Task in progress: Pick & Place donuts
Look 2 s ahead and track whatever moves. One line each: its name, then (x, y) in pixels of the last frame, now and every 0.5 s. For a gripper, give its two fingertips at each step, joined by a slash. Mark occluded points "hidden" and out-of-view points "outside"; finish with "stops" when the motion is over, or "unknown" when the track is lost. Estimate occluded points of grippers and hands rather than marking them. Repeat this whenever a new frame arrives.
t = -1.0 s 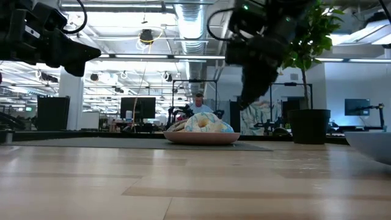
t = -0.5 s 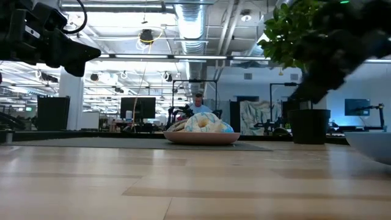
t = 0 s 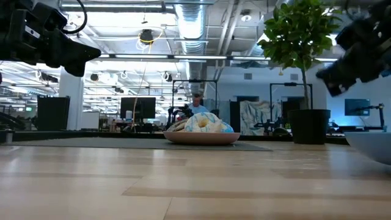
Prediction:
robot's right gripper: (317, 79)/(317, 79) (311, 71)/(311, 71) stops

